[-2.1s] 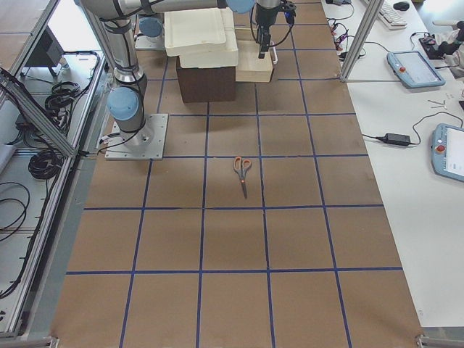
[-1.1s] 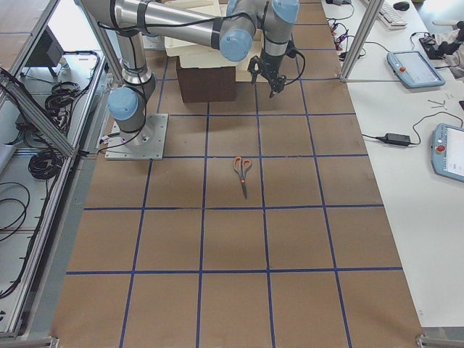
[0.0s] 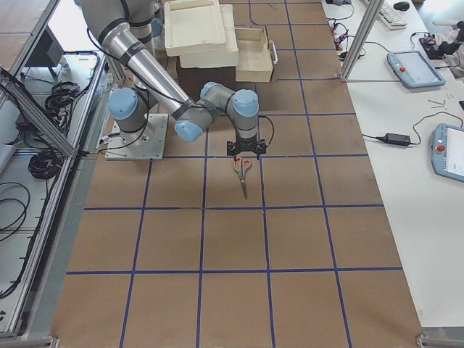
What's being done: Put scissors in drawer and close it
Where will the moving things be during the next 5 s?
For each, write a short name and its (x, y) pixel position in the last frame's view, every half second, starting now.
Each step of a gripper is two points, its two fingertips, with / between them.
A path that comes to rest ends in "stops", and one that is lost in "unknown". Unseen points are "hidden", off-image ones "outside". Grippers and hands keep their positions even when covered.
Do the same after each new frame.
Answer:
orange-handled scissors: (243, 175) (243, 175) (243, 175) (243, 175) (243, 174) (247, 172) (264, 155) (273, 108) (278, 63) (271, 58) (264, 53)
robot's right gripper: (236, 160)/(257, 159) (234, 170)/(253, 167) (235, 173)/(254, 171) (235, 175)/(252, 172) (238, 176)/(248, 175) (241, 176)/(248, 176) (261, 158)/(268, 157) (276, 110)/(284, 109) (275, 64)/(282, 64) (264, 45)/(271, 44) (257, 45)/(264, 45)

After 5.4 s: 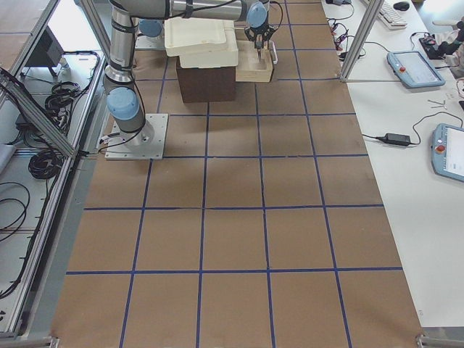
orange-handled scissors: (259, 49) (256, 52) (254, 54) stops
robot's right gripper: (256, 48)/(262, 47) (253, 50)/(259, 50) (251, 53)/(257, 53) (250, 54)/(256, 54) (249, 54)/(255, 54) (249, 54)/(255, 54) (247, 53)/(256, 54) (251, 44)/(268, 45) (262, 42)/(280, 46) (262, 38)/(273, 51) (263, 36)/(268, 51)

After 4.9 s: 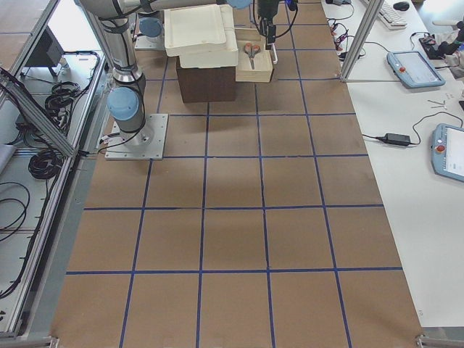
orange-handled scissors: (252, 55) (252, 55) (252, 55) (252, 55) (252, 55) (252, 55) (252, 55) (252, 55) (250, 54) (247, 53) (242, 53)
wooden drawer with white handle: (254, 55) (254, 55) (254, 55) (254, 55) (254, 55) (254, 55) (254, 55) (254, 55) (253, 54) (251, 54) (244, 54)
robot's left gripper: outside outside outside outside/(277, 2) (281, 12)/(282, 18) (280, 20)/(281, 27) (278, 25)/(279, 31) (272, 30)/(274, 35) (265, 30)/(268, 36) (259, 29)/(263, 35) (252, 30)/(256, 36)
robot's right gripper: (263, 34)/(268, 49) (261, 41)/(265, 55) (260, 42)/(261, 57) (261, 38)/(262, 53) (259, 39)/(260, 54) (254, 39)/(255, 54) (252, 37)/(255, 52) (260, 37)/(263, 52) (261, 38)/(264, 53) stops

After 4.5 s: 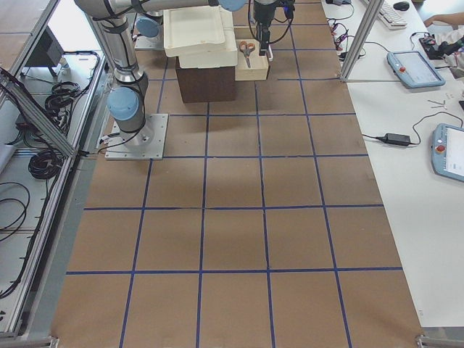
wooden drawer with white handle: (251, 54) (244, 54) (239, 54) (235, 54) (231, 54) (225, 54) (221, 54) stops
robot's left gripper: (259, 29)/(263, 35) (252, 30)/(256, 36) (248, 28)/(252, 34) (244, 27)/(248, 33) (240, 26)/(244, 33) (235, 26)/(239, 33) (231, 27)/(235, 34) (234, 25)/(238, 32) (254, 3)/(255, 11) outside outside

